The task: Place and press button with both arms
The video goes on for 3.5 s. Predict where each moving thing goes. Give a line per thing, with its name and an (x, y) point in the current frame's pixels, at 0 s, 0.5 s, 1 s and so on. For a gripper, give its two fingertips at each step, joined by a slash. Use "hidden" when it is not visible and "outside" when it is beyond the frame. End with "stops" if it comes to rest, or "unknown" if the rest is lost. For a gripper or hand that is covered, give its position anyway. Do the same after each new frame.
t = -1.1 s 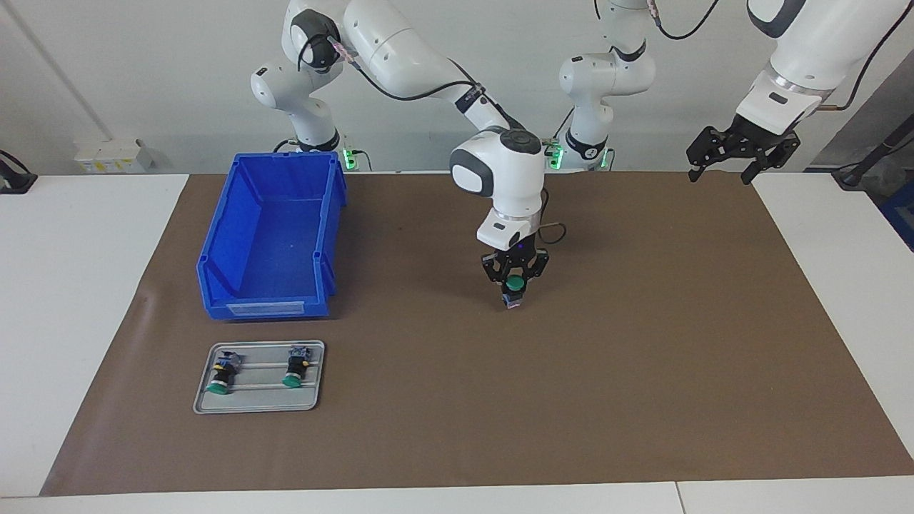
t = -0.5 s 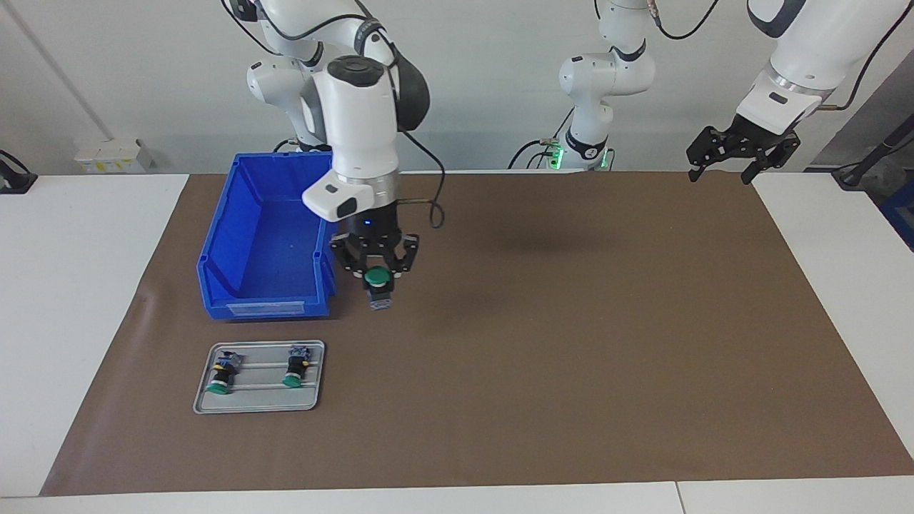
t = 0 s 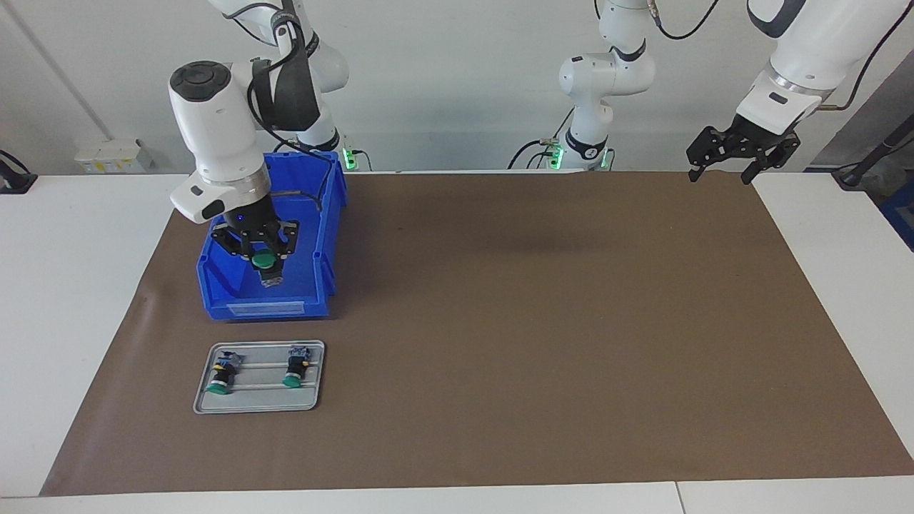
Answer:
robot's right gripper: (258, 266)/(280, 265) (263, 256)/(282, 255) (262, 263)/(280, 261) (268, 264)/(285, 263) (264, 269)/(288, 268) (234, 256)/(276, 255) (189, 208)/(239, 210) (165, 191)/(218, 195)

